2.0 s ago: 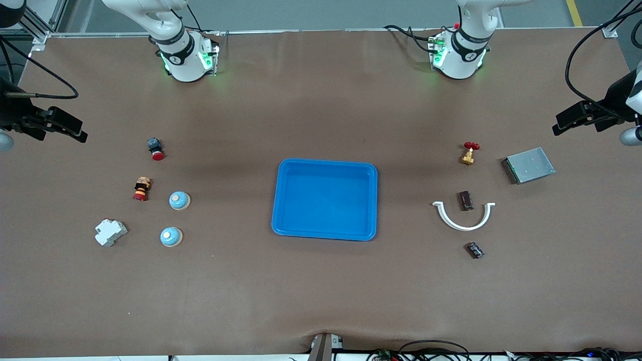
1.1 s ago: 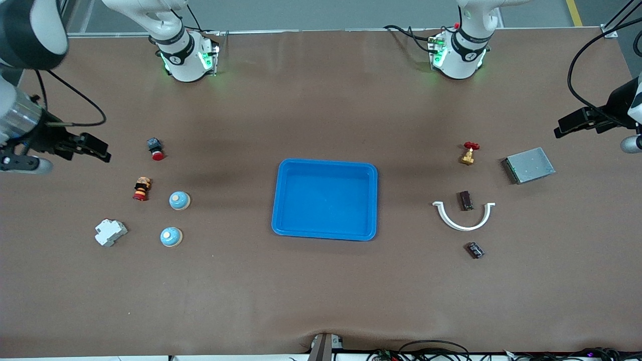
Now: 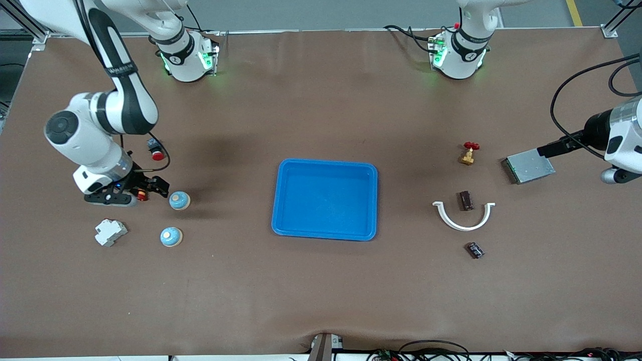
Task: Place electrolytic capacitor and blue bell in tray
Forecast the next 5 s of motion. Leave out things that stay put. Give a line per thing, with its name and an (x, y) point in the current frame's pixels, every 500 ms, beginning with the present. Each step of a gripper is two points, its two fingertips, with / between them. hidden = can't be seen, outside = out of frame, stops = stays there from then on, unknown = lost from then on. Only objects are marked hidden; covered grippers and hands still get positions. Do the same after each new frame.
light blue bell: (180, 201) (180, 201) (180, 202) (202, 198) (241, 185) (277, 180) (295, 186) (303, 191) stops
black electrolytic capacitor: (475, 250) (475, 250) (475, 250) (475, 250) (475, 250) (475, 250) (475, 250) (477, 251) (481, 250) (465, 237) (423, 229)
robot's left gripper: (540, 152)/(572, 138) (539, 191)/(566, 175) (514, 227)/(535, 207) (476, 245)/(494, 226) (471, 252)/(489, 233) (468, 257)/(484, 239) (467, 257)/(481, 241) (471, 253)/(476, 247) (479, 256)/(484, 248) (460, 241)/(465, 232) (403, 223)/(409, 214)
robot's right gripper: (138, 193)/(165, 195) (159, 200)/(184, 201) (165, 201)/(188, 202) (192, 198)/(209, 200) (232, 181)/(249, 186) (270, 174)/(286, 181) (292, 184)/(308, 191) (295, 187)/(310, 195) (293, 186)/(315, 196) (272, 191)/(298, 201) (183, 223)/(214, 224)

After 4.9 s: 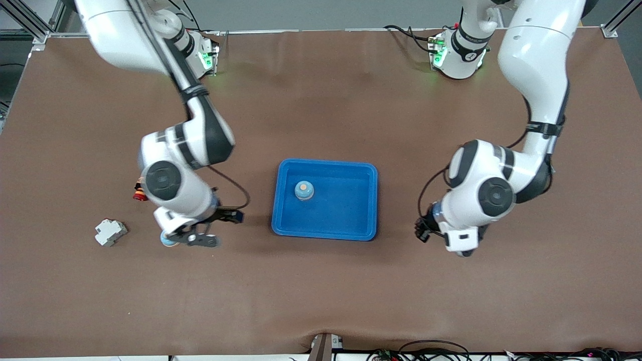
light blue bell: (172, 237) (172, 237) (172, 237) (172, 237) (172, 237) (172, 237) (174, 236) (218, 226) (265, 214) (291, 216) (297, 216)
black electrolytic capacitor: (423, 229) hidden hidden hidden hidden hidden hidden hidden (359, 188) stops
robot's left gripper: (416, 228)/(422, 219) (381, 213)/(387, 205) (366, 204)/(372, 196) (353, 194)/(358, 186) (354, 191)/(359, 183) (354, 191)/(359, 183) (354, 195)/(362, 183) (358, 193)/(376, 172) (388, 199)/(412, 181) (443, 210)/(470, 194) (470, 212)/(497, 200)
robot's right gripper: (203, 217)/(233, 221) (149, 236)/(180, 233) (149, 244)/(177, 238) (146, 248)/(174, 242) (152, 244)/(179, 238) (154, 242)/(180, 236) (163, 239)/(181, 236) (203, 227)/(222, 228) (261, 210)/(279, 214) (283, 213)/(300, 219) (291, 214)/(307, 221)

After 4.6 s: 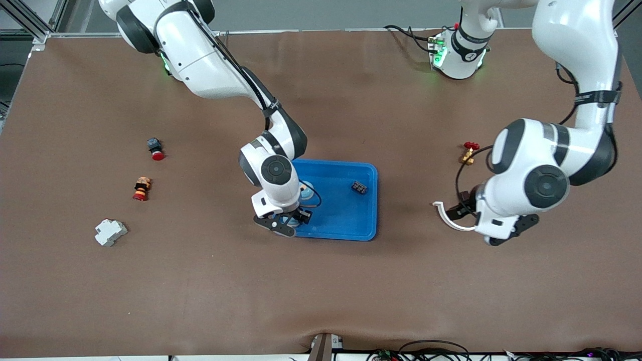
dark brown electrolytic capacitor: (465, 201) (465, 201) (465, 201) (465, 201) (465, 201) (465, 201) (465, 201) (467, 207) (462, 217) (447, 227) (407, 238)
robot's left gripper: (451, 211)/(478, 196) (467, 213)/(494, 201) (459, 205)/(484, 195) (463, 202)/(488, 192) (458, 203)/(482, 194) (456, 202)/(478, 194) (460, 201)/(468, 198) (462, 208)/(471, 204) (461, 218)/(469, 213) (440, 227)/(447, 220) (402, 241)/(407, 233)
robot's right gripper: (284, 214)/(301, 221) (292, 213)/(308, 220) (294, 212)/(311, 219) (291, 210)/(315, 220) (271, 205)/(298, 216) (210, 226)/(242, 233) (140, 219)/(176, 221) (84, 207)/(122, 208) (46, 179)/(85, 183) (52, 166)/(90, 169) (48, 152)/(87, 155)

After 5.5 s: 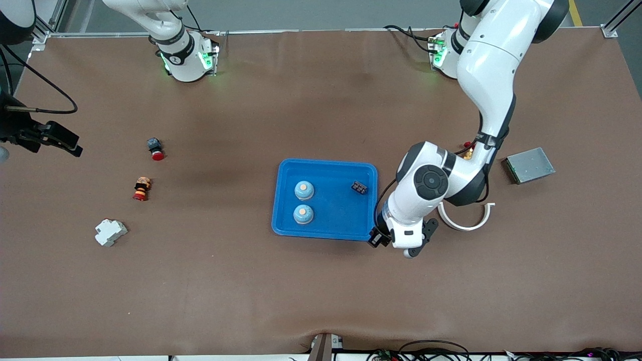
dark brown electrolytic capacitor: (380, 236) (361, 228) (351, 221) stops
robot's left gripper: (374, 240)/(380, 233) (356, 231)/(361, 224) (344, 223)/(350, 216) (349, 223)/(355, 216) (350, 223)/(355, 216) (348, 228)/(359, 212) (355, 231)/(371, 210) (398, 229)/(418, 205) (464, 204)/(491, 184) (528, 170)/(560, 160) (547, 150)/(582, 146)
robot's right gripper: (41, 150)/(79, 153) (24, 146)/(65, 150) (31, 144)/(69, 149) (39, 142)/(75, 146) (42, 145)/(80, 145) (45, 146)/(83, 146) stops

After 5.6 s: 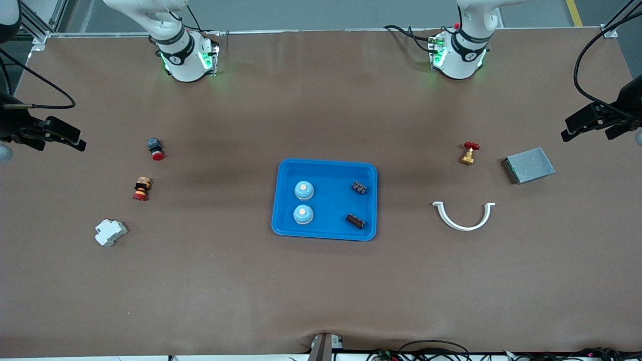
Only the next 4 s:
robot's left gripper: (564, 139)/(604, 137) (553, 147)/(592, 145) (550, 149)/(589, 147) (549, 151)/(588, 149) (550, 151)/(589, 149) (552, 151)/(591, 149) (557, 151)/(596, 149) stops
robot's right gripper: (46, 147)/(84, 148) (44, 146)/(82, 147) (40, 145)/(78, 146) (35, 146)/(74, 147) (33, 146)/(73, 147) (34, 147)/(73, 148) stops

